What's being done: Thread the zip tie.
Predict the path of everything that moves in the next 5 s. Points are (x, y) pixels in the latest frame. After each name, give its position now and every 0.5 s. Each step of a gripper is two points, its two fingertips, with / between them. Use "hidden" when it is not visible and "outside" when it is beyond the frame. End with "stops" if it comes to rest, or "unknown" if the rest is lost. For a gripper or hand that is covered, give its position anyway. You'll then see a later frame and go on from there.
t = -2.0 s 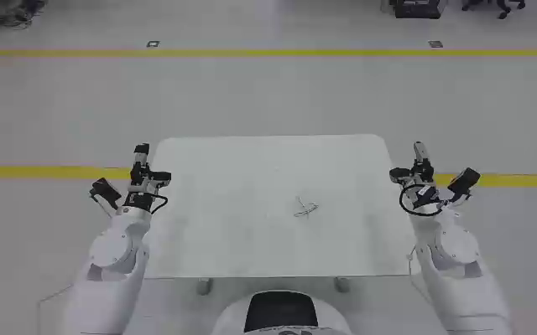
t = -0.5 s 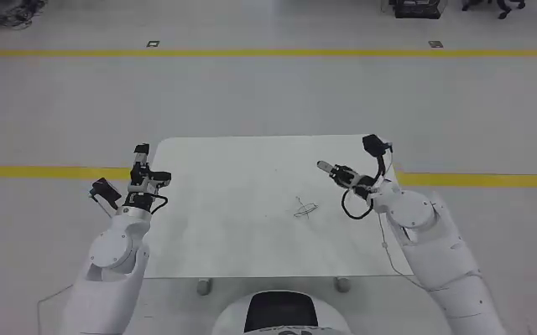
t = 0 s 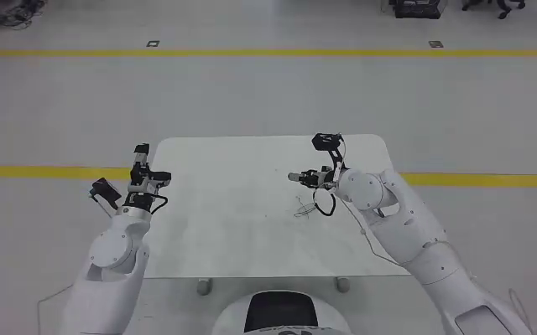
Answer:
robot's right gripper: (287, 176)/(323, 175) (287, 176)/(323, 174) (280, 180)/(318, 169) (275, 190)/(313, 181) (285, 190)/(323, 177) (284, 195)/(322, 183) (285, 203)/(323, 188) (286, 205)/(322, 192) (286, 205)/(323, 192) (286, 207)/(321, 193) (294, 208)/(315, 200)

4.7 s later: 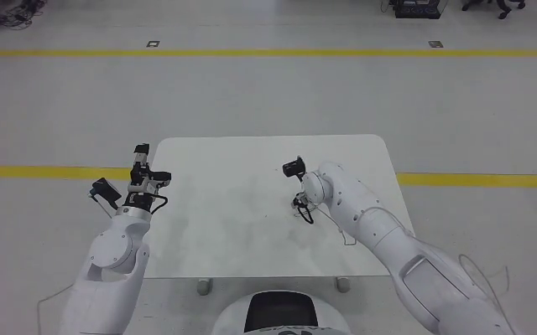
robot's right gripper: (289, 207)/(318, 195) (295, 209)/(313, 202) (297, 210)/(310, 204) (298, 209)/(308, 204) (301, 209)/(308, 206) (302, 208)/(307, 206) (301, 207)/(306, 206) (303, 212)/(308, 210) (306, 210)/(307, 210) (308, 204)/(308, 204) (306, 202)/(306, 202)

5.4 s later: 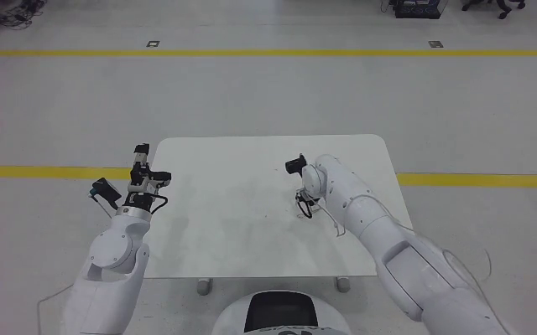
thin zip tie: (305, 198) (307, 201) (305, 200) (302, 199) (300, 199) (298, 199) (299, 198) (302, 194) (309, 187) (312, 188) (315, 188)
robot's right gripper: (305, 200)/(306, 200) (307, 204)/(308, 204) (306, 200)/(306, 199) (304, 199)/(304, 199) (301, 200)/(301, 200) (297, 200)/(298, 200) (298, 198)/(298, 198) (299, 195)/(299, 195) (307, 187)/(307, 187) (315, 185)/(315, 186) (315, 189)/(315, 189)

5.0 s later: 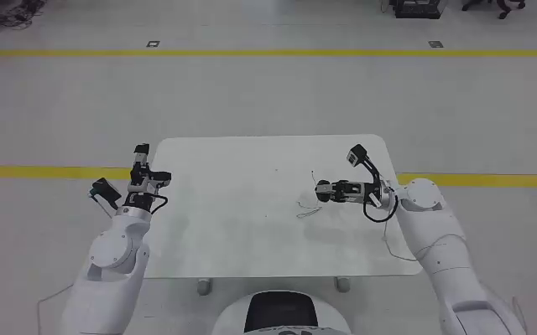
thin zip tie: (315, 188) (318, 188) (321, 188) (321, 189) (319, 190) (315, 191) (307, 193) (298, 193) (295, 192) stops
robot's left gripper: (163, 174)/(143, 145) (163, 174)/(143, 145) (163, 174)/(143, 145) (177, 176)/(163, 147) (195, 179)/(190, 153) (235, 194)/(245, 174) (236, 189)/(245, 169) (249, 205)/(251, 177) (258, 208)/(261, 180) (261, 200)/(276, 196) (258, 197)/(285, 205)
robot's right gripper: (315, 189)/(315, 189) (316, 189)/(316, 190) (321, 189)/(320, 189) (321, 189)/(320, 189) (321, 189)/(320, 189) (313, 193)/(313, 193) (311, 194)/(311, 194) (297, 193)/(297, 193) (295, 191)/(295, 191) stops

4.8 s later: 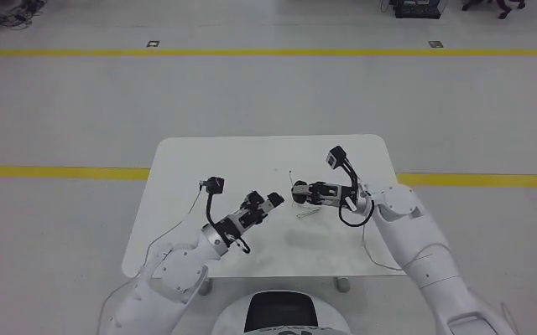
robot's left gripper: (260, 199)/(279, 198) (259, 194)/(291, 213) (259, 195)/(294, 220) (258, 199)/(286, 206) (258, 196)/(288, 208) (259, 195)/(293, 217) (258, 195)/(293, 218) (259, 204)/(287, 206) (266, 206)/(276, 189) (269, 203)/(272, 182) (274, 205)/(260, 170)

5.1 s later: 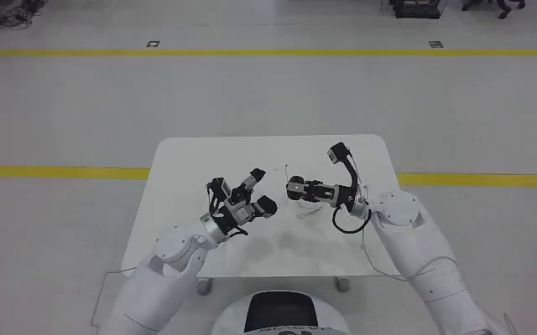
thin zip tie: (287, 185) (284, 180) (284, 176) (284, 172) (284, 168) (283, 169) (282, 169) (282, 169) (281, 169) stops
robot's left gripper: (273, 204)/(260, 171) (279, 207)/(253, 164) (282, 206)/(252, 162) (283, 204)/(250, 159) (287, 203)/(255, 161) (284, 191)/(268, 170) (280, 187)/(270, 174) (280, 186)/(273, 177) (281, 187)/(273, 176) (276, 182)/(275, 181) (275, 182)/(275, 181)
robot's right gripper: (286, 186)/(286, 186) (283, 181)/(283, 181) (283, 177)/(283, 177) (282, 173)/(282, 173) (282, 169)/(282, 170) (281, 169)/(281, 170) stops

